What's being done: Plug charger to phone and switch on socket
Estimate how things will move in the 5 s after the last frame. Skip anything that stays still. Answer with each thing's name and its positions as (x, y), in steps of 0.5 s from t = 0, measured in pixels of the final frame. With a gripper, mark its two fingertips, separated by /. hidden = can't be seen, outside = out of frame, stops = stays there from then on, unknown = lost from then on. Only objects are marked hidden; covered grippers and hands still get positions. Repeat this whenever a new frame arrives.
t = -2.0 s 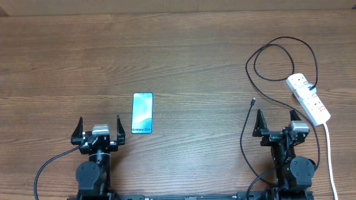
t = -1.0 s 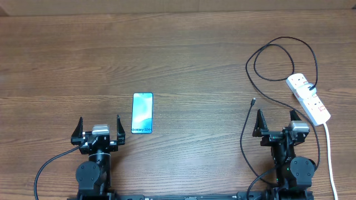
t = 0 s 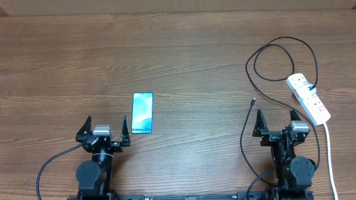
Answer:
robot's left gripper: (92, 117)/(123, 117) (105, 117)/(132, 118) (102, 115)/(130, 114) (100, 102)/(129, 97) (114, 90)/(144, 88) (116, 104)/(145, 101) (128, 109)/(155, 109) (129, 109)/(156, 109) (129, 110)/(154, 110) (130, 110)/(155, 109) (131, 115)/(156, 114)

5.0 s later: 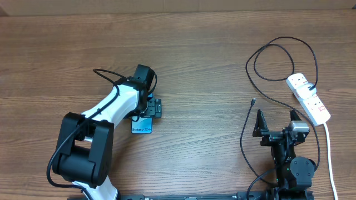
blue-screen smartphone: (142, 113) (146, 113) (147, 112) (152, 108) (169, 104) (181, 102) (182, 102) (183, 101) (180, 98) (175, 94) (171, 90)
robot's left gripper: (131, 115)/(156, 114) (138, 114)/(154, 114) (138, 114)/(154, 114) (142, 109)/(158, 107) (162, 105)/(177, 100) (175, 106)/(188, 97) (177, 106)/(189, 95) (177, 106)/(189, 95) (176, 105)/(188, 94) (169, 98)/(182, 89) (164, 94)/(177, 86)

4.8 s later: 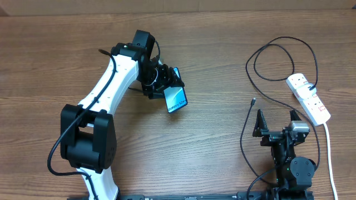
blue-screen smartphone: (172, 91) (169, 89) (161, 87) (154, 87) (155, 87) (156, 81) (158, 73) (178, 68) (201, 73) stops
robot's left gripper: (167, 95)/(180, 86) (162, 93)/(176, 86) (154, 91)/(168, 84) (144, 88)/(159, 83) (147, 91)/(162, 85) (149, 85)/(165, 78) (152, 76)/(168, 68) (173, 72)/(188, 62) (191, 75)/(206, 64) (195, 77)/(210, 66) (190, 81)/(212, 66)
robot's right gripper: (261, 111)/(291, 111) (261, 111)/(291, 111) (261, 111)/(291, 111) (252, 112)/(266, 113) (247, 115)/(265, 115) (243, 110)/(264, 115) (204, 106)/(222, 105) (194, 86)/(208, 88) (196, 77)/(203, 78) (199, 76)/(202, 77) (200, 79)/(200, 79)

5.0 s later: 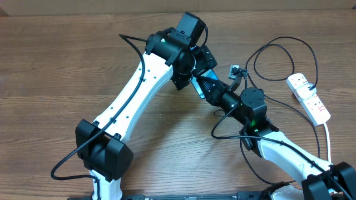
blue-screen smartphone: (201, 76) (190, 95) (181, 103) (179, 99) (179, 100) (178, 99) (178, 98) (177, 96) (170, 99) (164, 106) (167, 108)
robot's left gripper: (190, 81)/(212, 66) (135, 70)/(159, 52) (68, 106)/(100, 83) (123, 123)/(139, 99) (164, 113)/(172, 95) (174, 99)/(177, 89) (176, 99)/(178, 91) (177, 96)/(177, 95) (174, 94)/(174, 94) (163, 105)/(163, 105) (167, 107)/(167, 107)
robot's right gripper: (200, 79)/(200, 79) (197, 95)/(197, 95) (185, 107)/(185, 107) (184, 102)/(184, 102) (184, 104)/(184, 104) (184, 104)/(184, 104) (183, 98)/(183, 98) (181, 101)/(181, 101) (181, 98)/(181, 112) (184, 106)/(193, 113) (228, 109)/(239, 118)

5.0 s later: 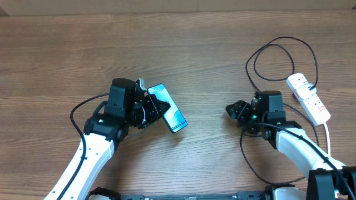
blue-screen smartphone: (167, 108) (166, 108) (165, 107) (158, 86) (159, 72) (169, 77) (176, 81) stops
black charger cable plug: (253, 102) hidden hidden (214, 108) (206, 112) (199, 113) (194, 114) (192, 116) stops
robot's left gripper: (167, 107)/(167, 107) (166, 106)/(166, 106) (165, 106)/(165, 106) (166, 91)/(166, 91) (165, 75)/(165, 75) (177, 80)/(177, 80) (176, 79)/(176, 79) (181, 81)/(181, 81) (177, 79)/(177, 79) stops
robot's right gripper: (228, 109)/(239, 118) (247, 96)/(260, 103) (250, 105)/(257, 108) (225, 108)/(225, 108) (199, 121)/(199, 121) (196, 117)/(196, 117) (196, 118)/(196, 118) (192, 122)/(192, 122) (193, 120)/(193, 120) stops

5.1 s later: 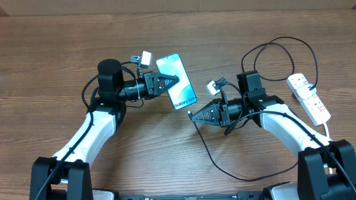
blue-screen smartphone: (176, 82) (177, 82) (177, 82) (177, 82) (177, 82) (176, 81) (175, 78) (157, 73) (138, 69) stops
black charger cable plug: (191, 115) (190, 113) (190, 111) (188, 112) (188, 112) (187, 111) (187, 108) hidden hidden hidden hidden
robot's left gripper: (177, 80)/(177, 80) (177, 80)/(177, 80) (177, 81)/(177, 81) (178, 80)/(178, 80) (178, 81)/(178, 81) (177, 80)/(177, 80) (178, 78)/(178, 78) (167, 73)/(167, 73) (139, 69)/(139, 69) stops
robot's right gripper: (193, 118)/(193, 118) (192, 116)/(192, 116) (192, 114)/(192, 114) (190, 116)/(190, 116) (190, 115)/(190, 115) (190, 113)/(190, 113) (189, 109)/(189, 109) (193, 107)/(193, 107) (231, 103)/(233, 103) (226, 106)/(234, 107) (224, 104)/(228, 105)

